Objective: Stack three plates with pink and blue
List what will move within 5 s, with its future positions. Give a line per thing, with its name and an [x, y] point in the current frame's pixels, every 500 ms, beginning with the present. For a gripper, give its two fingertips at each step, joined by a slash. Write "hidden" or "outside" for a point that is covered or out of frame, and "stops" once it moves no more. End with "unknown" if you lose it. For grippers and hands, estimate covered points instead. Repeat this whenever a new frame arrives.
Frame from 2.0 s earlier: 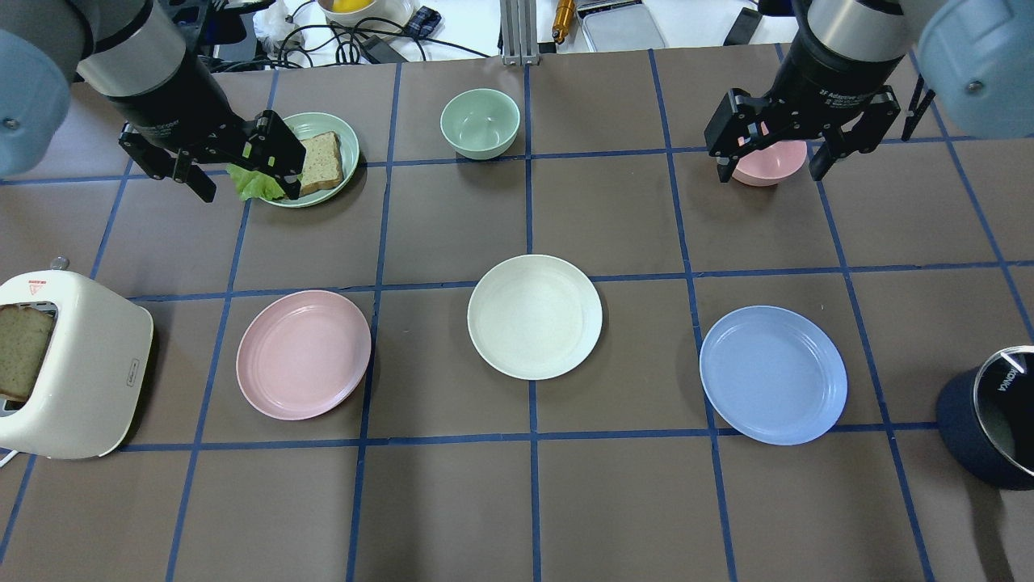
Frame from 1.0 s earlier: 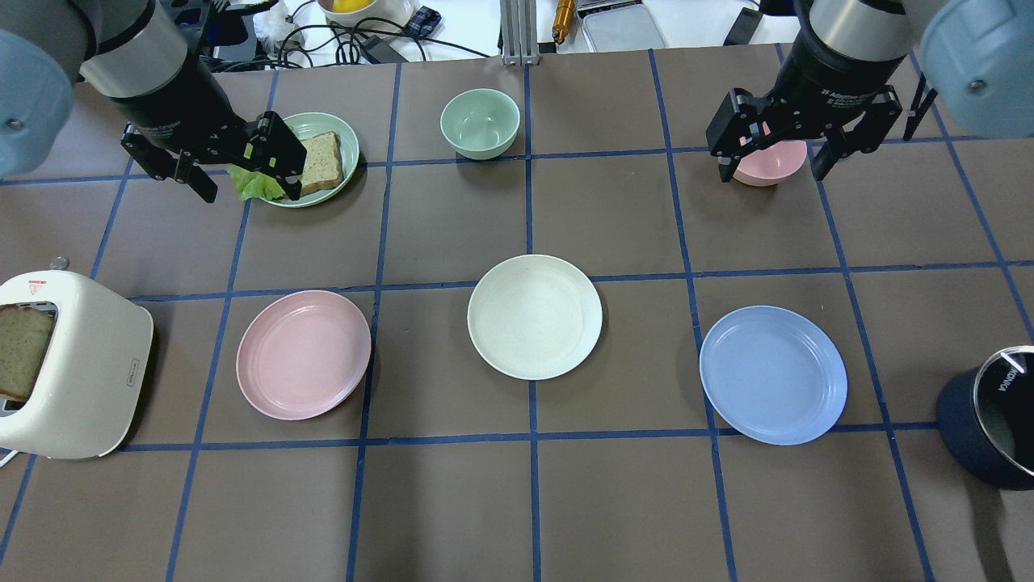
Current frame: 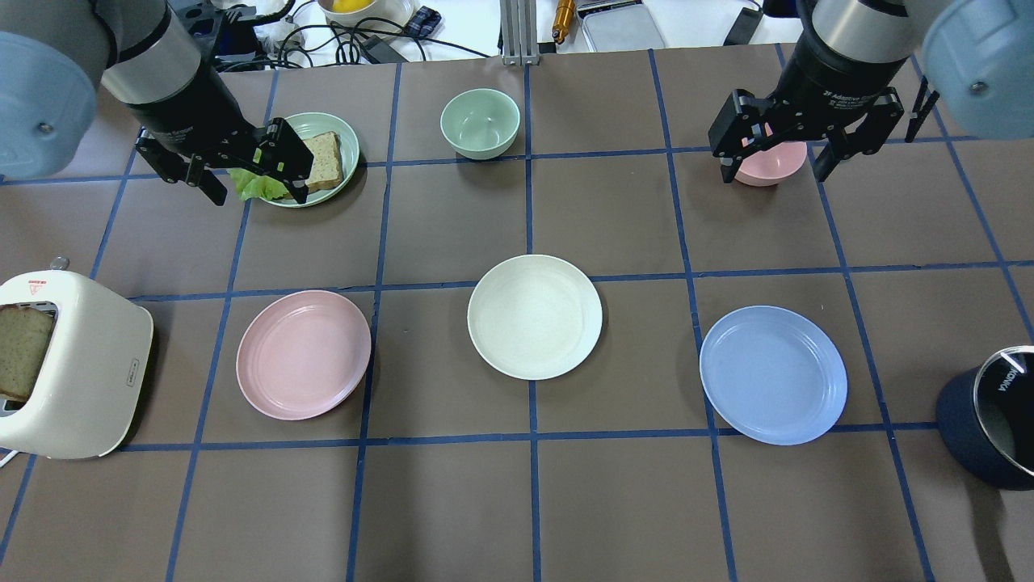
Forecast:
robot's left gripper: [228, 201]/[303, 199] [263, 236]/[330, 233] [286, 282]/[350, 280] [303, 307]/[365, 304] [329, 324]/[386, 321] [337, 336]/[382, 333] [339, 337]/[378, 335] [350, 338]/[384, 336] [358, 340]/[382, 340] [353, 338]/[376, 338] [358, 337]/[366, 338]
robot's right gripper: [727, 178]/[811, 178] [726, 180]/[810, 180] [729, 189]/[812, 189] [773, 242]/[848, 244] [802, 318]/[866, 318] [816, 355]/[877, 356] [811, 368]/[870, 370] [813, 374]/[871, 378] [816, 376]/[873, 381] [815, 372]/[864, 378] [819, 374]/[853, 378]

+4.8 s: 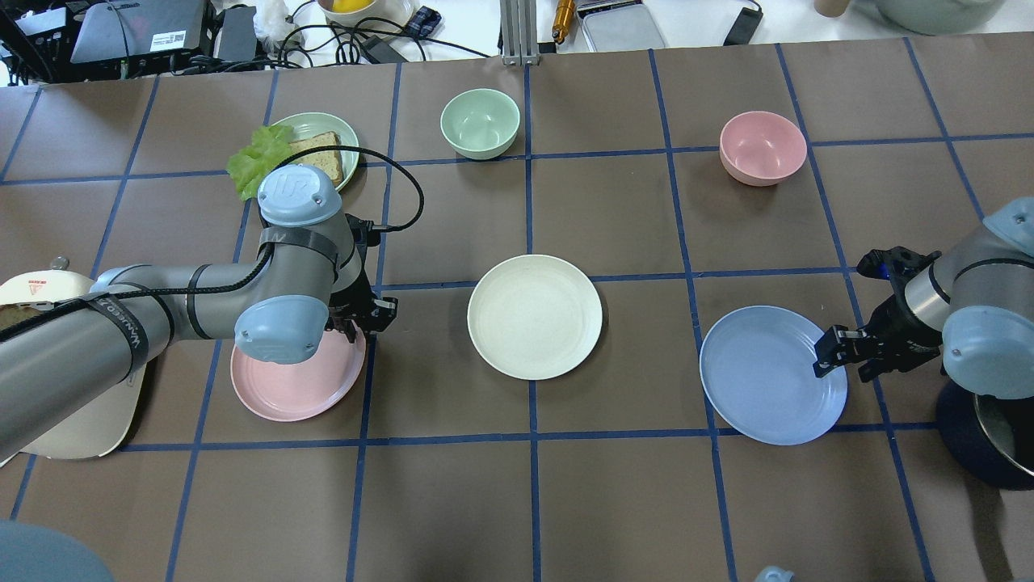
pink plate: [297, 359] [298, 348] [298, 333] [312, 304] [341, 283] [397, 280] [460, 284] [502, 296] [526, 310] [532, 318] [533, 318]
blue plate: [772, 373] [772, 373] [773, 370] [790, 343] [802, 319] stops
robot's left gripper: [352, 338]/[371, 338] [360, 336]/[365, 336] [357, 323]/[361, 323] [368, 297]/[371, 298] [405, 284]/[408, 285] [464, 280]/[467, 281] [528, 284]/[531, 285] [575, 293]/[578, 294] [587, 312]/[590, 312] [590, 319]/[592, 320] [593, 317]/[597, 318]
robot's right gripper: [816, 373]/[861, 378] [827, 375]/[842, 377] [836, 372]/[840, 372] [864, 335]/[868, 335] [869, 317]/[873, 318] stops

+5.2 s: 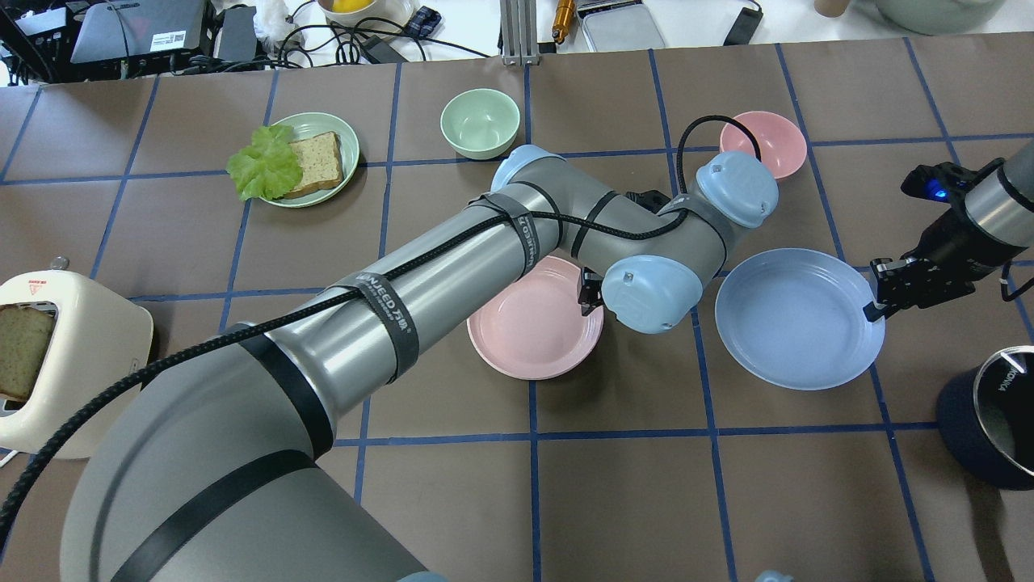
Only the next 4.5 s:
blue plate: [800, 317] [795, 317] [735, 312] [667, 306] [596, 307] [557, 308] [535, 314] stops
robot's left gripper: [588, 311]/[609, 314] [569, 295]/[624, 302] [531, 241]/[593, 249] [444, 180]/[513, 195] [371, 144]/[444, 160] [317, 122]/[390, 136] [285, 108]/[360, 118] [276, 91]/[352, 101] [273, 97]/[350, 107] [267, 148]/[344, 159]
robot's right gripper: [868, 318]/[871, 318] [861, 316]/[864, 316] [827, 314]/[830, 315] [747, 308]/[750, 308] [662, 315]/[666, 315] [619, 316]/[623, 317] [601, 289]/[632, 297] [633, 203]/[700, 213] [725, 142]/[807, 139] [718, 145]/[804, 138]

